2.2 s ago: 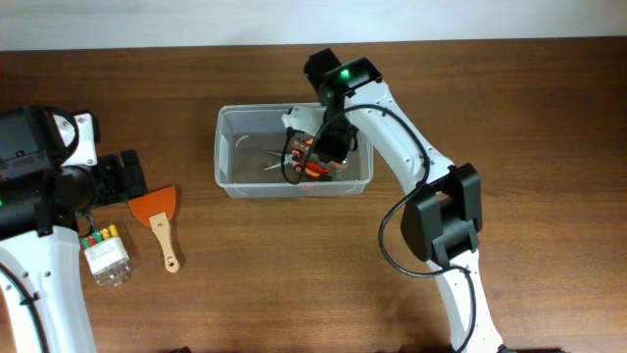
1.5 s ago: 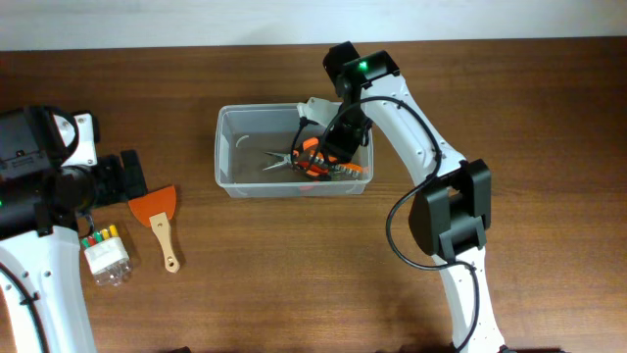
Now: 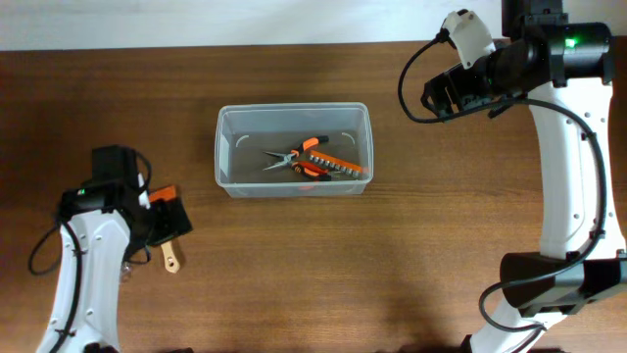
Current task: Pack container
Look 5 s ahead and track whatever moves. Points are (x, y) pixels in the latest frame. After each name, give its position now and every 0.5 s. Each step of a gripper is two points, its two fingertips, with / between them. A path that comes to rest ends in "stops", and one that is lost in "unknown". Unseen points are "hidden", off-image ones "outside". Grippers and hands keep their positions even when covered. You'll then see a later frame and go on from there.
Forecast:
orange scraper with wooden handle: (157, 224) (157, 224) (157, 224) (157, 224) (153, 223) (151, 217) (173, 152) (246, 102) (292, 132) (292, 153) (283, 149)
robot's left gripper: (135, 251)/(183, 228) (146, 261)/(188, 236) (149, 259)/(190, 235) (156, 252)/(177, 240) (162, 248)/(172, 242) (164, 247)/(172, 243) (155, 158)/(164, 156) (232, 106)/(239, 112) (272, 132)/(275, 139) (275, 147)/(281, 166) (253, 114)/(277, 149)

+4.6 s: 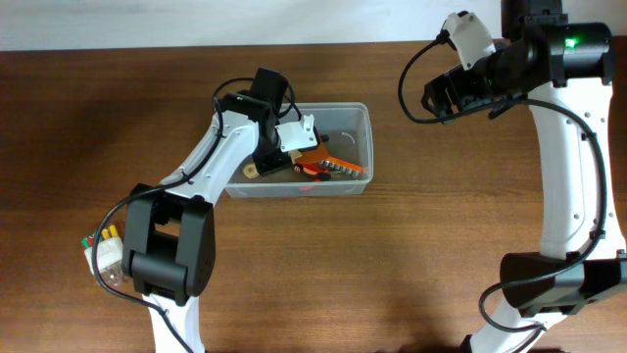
orange scraper with wooden handle: (291, 155) (281, 148) stops
robot's left gripper: (274, 145)/(282, 167) (236, 104)/(266, 141) (52, 168)/(120, 158) (42, 248)/(106, 219) (59, 268)/(106, 235) (70, 263)/(114, 233) (81, 260)/(125, 234) (91, 262)/(135, 239) (93, 263)/(136, 240) (96, 263)/(138, 241) (104, 259)/(135, 243)

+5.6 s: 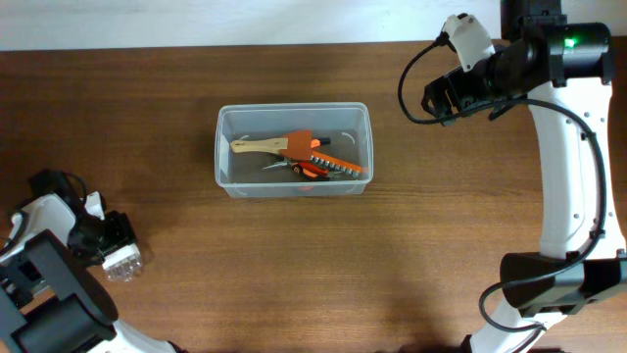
clear pack of colorful screwdrivers: (117, 252) (189, 182) (261, 113) (273, 138) (271, 158) (271, 163) (268, 168) stops
robot's left gripper: (107, 259)/(137, 242) (98, 174)/(133, 166) (243, 70)/(266, 101) (277, 134)/(287, 162) (271, 145)/(282, 171) (272, 145)/(282, 171) (270, 142)/(284, 175) (194, 91)/(233, 122) (125, 104)/(179, 116) (114, 154)/(178, 167) (121, 214)/(186, 222)
robot's right gripper: (424, 106)/(467, 81) (471, 90)/(524, 77) (520, 88)/(577, 90) (520, 87)/(577, 90) (520, 87)/(577, 90) (520, 87)/(577, 90) (520, 87)/(577, 90) (471, 86)/(525, 76) (454, 109)/(502, 98) (454, 161)/(508, 144) (445, 258)/(500, 235)

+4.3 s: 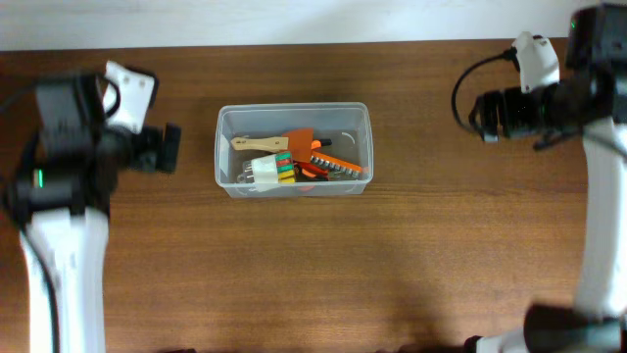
robot's left gripper: (115, 123)/(175, 137) (121, 202)/(186, 211) (120, 216)/(186, 224) (135, 242)/(196, 251) (142, 258)/(201, 268) (143, 258)/(201, 268) (143, 258)/(201, 268) (143, 258)/(201, 268) (143, 258)/(201, 268) (143, 258)/(201, 268) (183, 228)/(237, 253)
robot's right gripper: (469, 122)/(522, 111) (439, 232)/(492, 209) (447, 272)/(502, 250) (447, 272)/(502, 250) (453, 273)/(510, 252) (477, 265)/(547, 253) (444, 210)/(502, 203) (444, 217)/(498, 212) stops

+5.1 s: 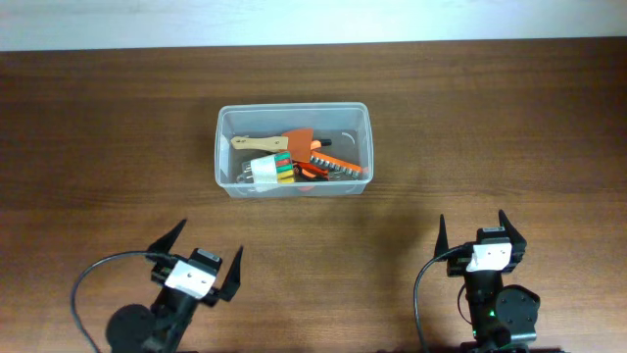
robot's left gripper: (186, 219)/(240, 244) (168, 209)/(225, 222) (169, 219)/(223, 228) (169, 221)/(223, 226) (151, 227)/(204, 220) stops

